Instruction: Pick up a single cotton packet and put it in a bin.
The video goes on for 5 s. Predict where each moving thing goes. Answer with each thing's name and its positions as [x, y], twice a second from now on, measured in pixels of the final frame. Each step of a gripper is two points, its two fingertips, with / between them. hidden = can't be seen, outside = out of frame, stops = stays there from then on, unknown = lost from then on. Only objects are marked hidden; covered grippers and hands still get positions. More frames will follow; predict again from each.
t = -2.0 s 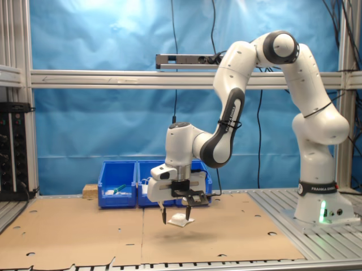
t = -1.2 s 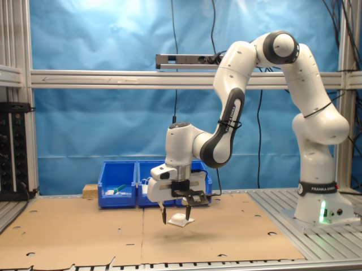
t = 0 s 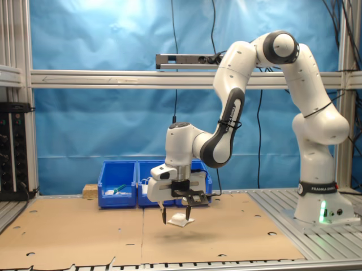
gripper: [165, 222]/[186, 219] [165, 222]/[186, 219] [165, 222]/[186, 219] [165, 222]/[186, 219] [165, 222]/[186, 219] [165, 221]/[186, 218] [163, 204]/[184, 201] [165, 198]/[183, 192] [171, 198]/[186, 191] [175, 209]/[187, 200] [179, 217]/[189, 208]

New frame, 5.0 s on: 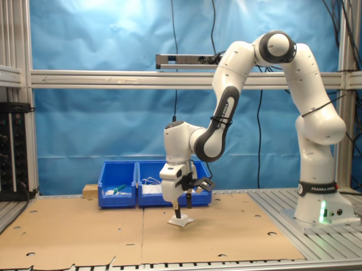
gripper: [179, 217]/[189, 208] [178, 224]/[187, 214] [177, 226]/[186, 216] [177, 226]/[185, 216] [177, 226]/[185, 216] [177, 226]/[185, 216] [177, 226]/[185, 216] [177, 226]/[185, 216] [178, 224]/[183, 217] [180, 221]/[181, 219] [180, 221]/[181, 219]

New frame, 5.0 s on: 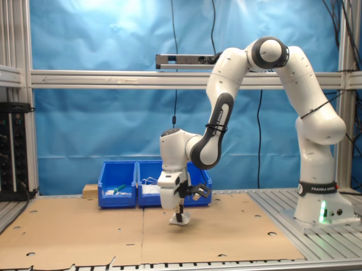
white cotton packet: [180, 219] [178, 217] [173, 196] [175, 174] [183, 165] [191, 160] [190, 159] [190, 157] [189, 156] [189, 156] hidden
gripper: [180, 221]/[181, 219] [178, 219]/[180, 218] [171, 199]/[172, 198] [175, 175]/[176, 174] [182, 167]/[184, 166] [189, 162]/[191, 161] [188, 158]/[190, 157] stops

